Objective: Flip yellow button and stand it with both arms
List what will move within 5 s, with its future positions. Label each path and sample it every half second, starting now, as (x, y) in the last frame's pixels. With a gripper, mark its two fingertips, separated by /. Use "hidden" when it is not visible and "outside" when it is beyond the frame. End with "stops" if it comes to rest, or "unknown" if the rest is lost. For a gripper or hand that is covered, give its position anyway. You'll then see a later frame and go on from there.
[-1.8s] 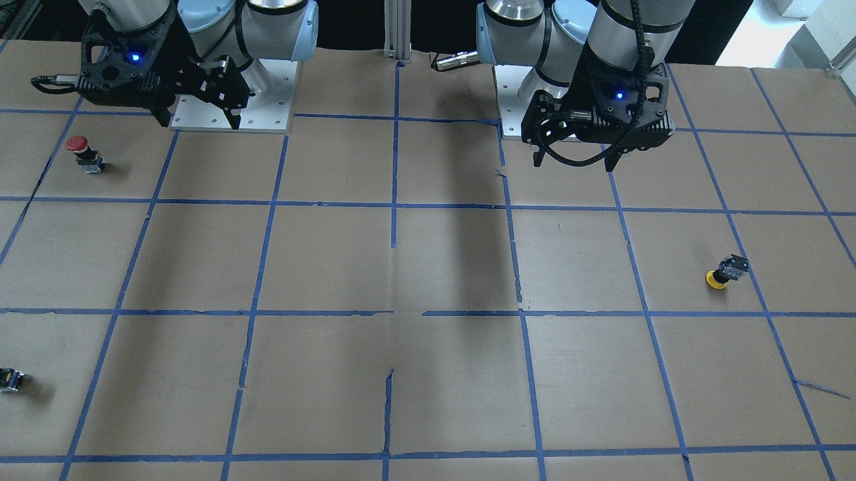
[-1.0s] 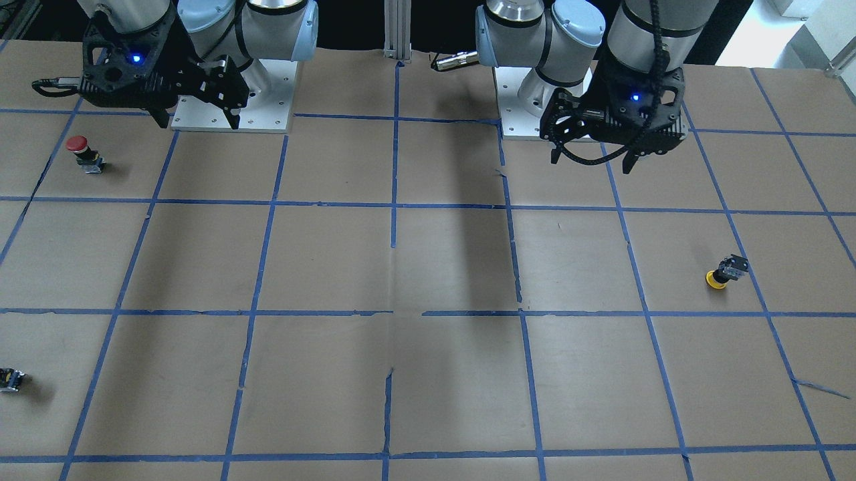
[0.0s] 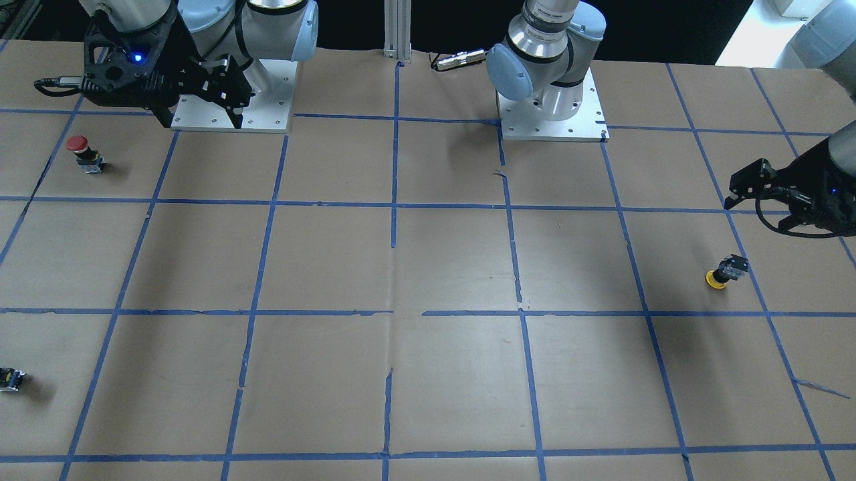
yellow push button: (726, 273) (726, 273) (726, 273) (726, 273) (725, 271) (724, 270) (618, 225) (512, 180) (406, 135) (374, 93) (347, 51)
robot's left gripper: (777, 224)/(726, 204) (783, 257)/(735, 238) (769, 266)/(723, 246) (759, 269)/(718, 250) (747, 267)/(728, 258) (745, 261)/(725, 252) (639, 240)/(622, 228) (501, 185)/(485, 169) (412, 118)/(399, 93) (378, 78)/(367, 44) (366, 52)/(355, 13)
robot's right gripper: (236, 125)/(173, 124) (237, 125)/(173, 123) (237, 125)/(173, 123) (238, 126)/(175, 124) (241, 125)/(178, 125) (243, 128)/(181, 128) (241, 129)/(183, 119) (256, 135)/(217, 110) (246, 126)/(230, 89) (235, 133)/(242, 86) (232, 131)/(250, 74)

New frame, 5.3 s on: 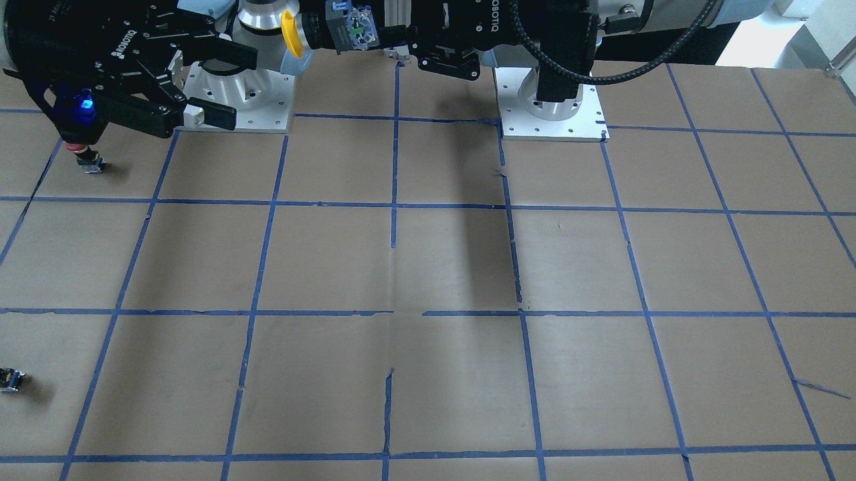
yellow push button: (332, 28) (328, 23) (325, 19) (325, 17) (325, 17) (324, 17) (315, 24) (273, 70) (231, 117) (174, 149) (110, 175)
robot's left gripper: (362, 39)/outside (357, 31)/outside (356, 28)/outside (356, 28)/outside (356, 27)/outside (356, 27)/outside (369, 43)/outside (375, 42)/outside (414, 108)/(379, 44) (493, 173)/(438, 144) (592, 159)/(525, 151)
robot's right gripper: (241, 112)/(261, 57) (248, 85)/(272, 29) (267, 60)/(289, 3) (278, 38)/outside (287, 36)/outside (299, 35)/(310, 0) (299, 32)/(308, 5) (260, 69)/(272, 44) (208, 131)/(214, 113) (168, 144)/(152, 137) (99, 166)/(74, 172)

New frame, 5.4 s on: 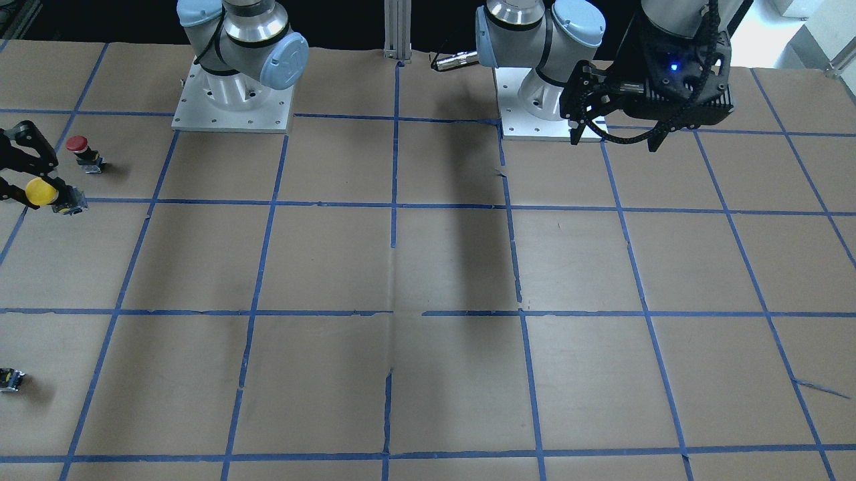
yellow push button: (56, 196) (34, 211) (22, 223) (32, 231) (42, 239) (50, 245) stops
robot's left gripper: (647, 146)/(577, 141) (632, 158)/(566, 154) (625, 159)/(559, 156) stops
robot's right gripper: (66, 187)/(42, 201) (34, 195)/(14, 214) (28, 213)/(15, 233) (40, 222)/(30, 242) (49, 227)/(41, 246) (54, 230)/(46, 249) (56, 224)/(45, 254) (43, 207)/(17, 252) (24, 182)/outside (60, 162)/outside (170, 127)/(113, 119)

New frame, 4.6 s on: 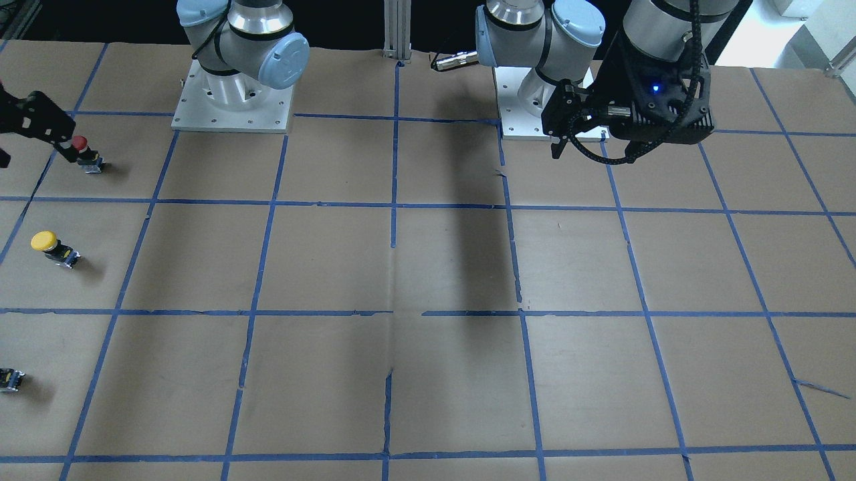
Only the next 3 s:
robot's left gripper: (625, 159)/(558, 156) (624, 161)/(557, 158) (625, 161)/(558, 158) (615, 153)/(548, 148) (606, 141)/(540, 135) (611, 144)/(544, 138) (616, 150)/(548, 143)
robot's right gripper: (77, 158)/(15, 162) (184, 122)/(128, 112) (234, 107)/(176, 96) (252, 116)/(193, 107) (232, 124)/(174, 112) (226, 122)/(166, 110) (228, 120)/(167, 110)

